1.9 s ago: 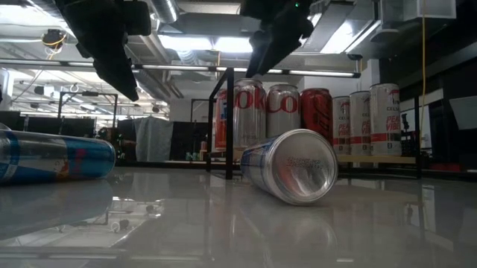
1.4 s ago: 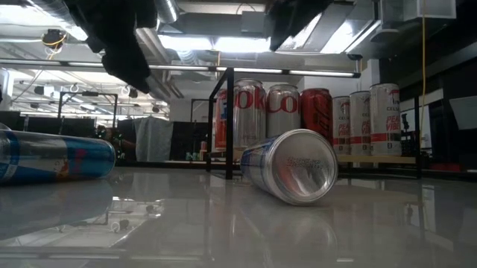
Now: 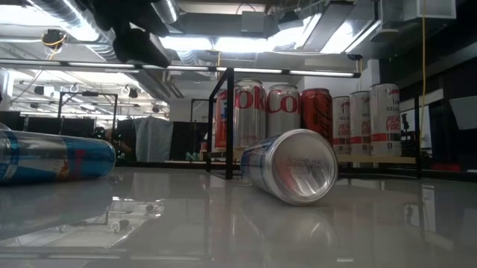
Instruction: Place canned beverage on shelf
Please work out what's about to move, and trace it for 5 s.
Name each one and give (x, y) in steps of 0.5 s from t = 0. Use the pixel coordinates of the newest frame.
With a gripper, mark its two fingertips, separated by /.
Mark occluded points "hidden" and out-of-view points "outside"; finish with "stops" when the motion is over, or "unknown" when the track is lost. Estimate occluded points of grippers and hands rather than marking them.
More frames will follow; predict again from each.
red strawberry Fanta can: hidden hidden hidden hidden hidden hidden (397, 113) (395, 121) (394, 129) (392, 136) (392, 136)
robot's left gripper: (169, 66)/(168, 38) (168, 64)/(166, 35) (170, 65)/(171, 38) (170, 65)/(172, 39) (170, 65)/(172, 39) (170, 65)/(171, 39) (170, 65)/(171, 39) (171, 65)/(175, 42) stops
robot's right gripper: outside outside outside outside outside outside (403, 82)/(363, 93) (336, 95)/(362, 105) (360, 120)/(397, 123) (360, 121)/(397, 123) (357, 122)/(407, 124)

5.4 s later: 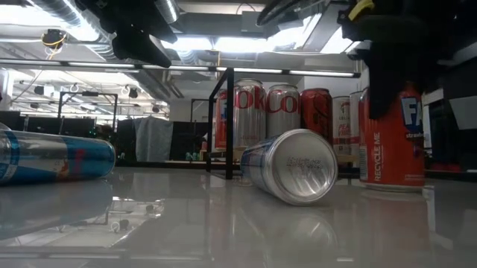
red strawberry Fanta can: (392, 136) (392, 136) (392, 136) (384, 136) (380, 136) (379, 136) (376, 137) (373, 136) (373, 136) (365, 129) (343, 95)
robot's right gripper: (372, 121)/(397, 117) (396, 127)/(393, 117) (395, 127)/(393, 118) (377, 122)/(398, 119) (371, 121)/(402, 121) (369, 121)/(401, 121) (360, 119)/(394, 122) (353, 117)/(391, 122) (356, 121)/(380, 120) (353, 119)/(375, 120) (352, 94)/(379, 97)

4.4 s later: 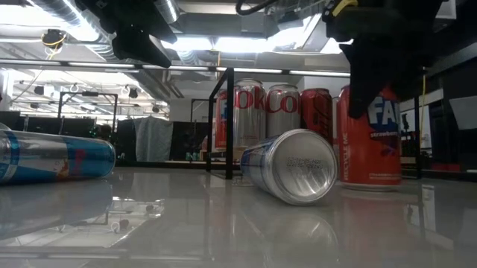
red strawberry Fanta can: (370, 136) (348, 102) (325, 67) (303, 33) (303, 65) (300, 90) (300, 102) hidden hidden hidden hidden
robot's left gripper: (171, 66)/(176, 44) (171, 66)/(176, 44) (171, 66)/(176, 44) (171, 66)/(176, 44) (171, 66)/(176, 45) (171, 66)/(176, 45) (172, 69)/(177, 49) (174, 84)/(180, 68) (175, 83)/(181, 67) (175, 82)/(181, 66) (173, 84)/(180, 63)
robot's right gripper: (354, 119)/(375, 120) (354, 109)/(382, 111) (317, 27)/(341, 35) (294, 23)/(314, 28) (293, 58)/(313, 59) (289, 79)/(309, 80) (285, 97)/(305, 97) (283, 103)/(305, 104) (281, 103)/(306, 104) (287, 91)/(312, 93) (303, 36)/(323, 44)

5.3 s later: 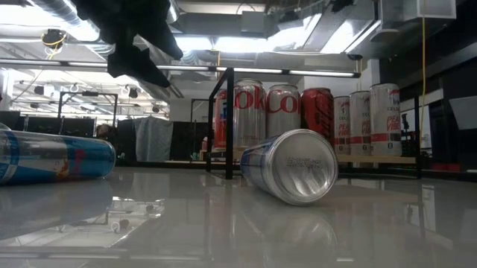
blue and silver Red Bull can: (288, 166) (288, 166) (288, 166) (288, 166) (288, 166) (297, 166) (322, 167) (320, 166) (239, 96) (194, 53) (174, 46)
robot's left gripper: (170, 86)/(181, 59) (169, 86)/(181, 59) (169, 86)/(181, 59) (170, 86)/(183, 60) (171, 86)/(184, 61) (171, 85)/(185, 61) (171, 85)/(185, 61) (172, 85)/(184, 61) (166, 55)/(153, 21) (163, 39)/outside (174, 26)/outside
robot's right gripper: outside/(333, 13) outside/(344, 8) outside/(307, 51) (257, 98)/(296, 127) (253, 122)/(296, 149) (245, 151)/(291, 177) (267, 177)/(313, 195) (271, 178)/(299, 189) (189, 80)/(211, 103) (158, 22)/(176, 42) (137, 9)/(153, 32)

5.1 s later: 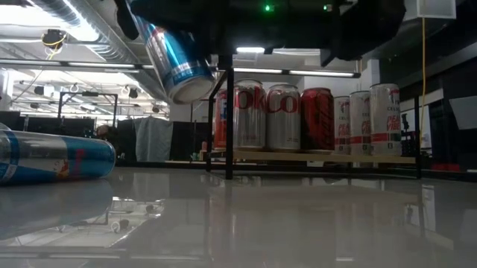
blue and silver Red Bull can: (171, 46) (172, 47) (172, 48) (171, 49) (174, 46) (211, 37) (277, 67) (285, 106) (257, 128) stops
robot's left gripper: (179, 25)/outside (176, 28)/outside (173, 26)/outside (174, 27)/(166, 0) (176, 27)/outside (202, 18)/outside (274, 39)/(293, 16) (281, 90)/(303, 77) (257, 97)/(280, 89) (258, 97)/(281, 89) (256, 97)/(284, 87)
robot's right gripper: (138, 11)/(154, 33) (143, 18)/(159, 39) (141, 16)/(160, 40) (141, 23)/(166, 51) (213, 25)/(221, 48) (303, 17)/(291, 32) outside/(324, 21) (367, 5)/(334, 27) stops

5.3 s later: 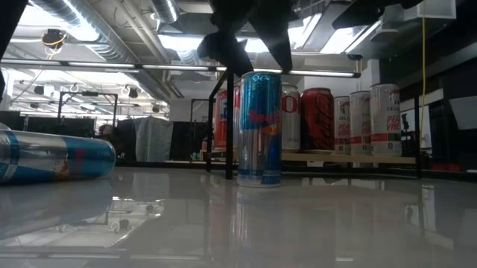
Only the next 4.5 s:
blue and silver Red Bull can: (260, 130) (260, 130) (260, 130) (260, 130) (260, 130) (260, 130) (260, 130) (283, 90) (305, 51) (328, 11)
robot's left gripper: (257, 87)/(286, 72) (243, 34)/(265, 9) outside (162, 38)/(160, 21) (166, 69)/(162, 47) (168, 71)/(164, 49) (169, 70)/(166, 48) stops
robot's right gripper: (367, 5)/(334, 27) outside/(325, 11) outside outside/(259, 25) (259, 49)/(255, 68) (259, 72)/(253, 88) (259, 93)/(253, 102) (258, 93)/(255, 98) outside/(279, 8) outside

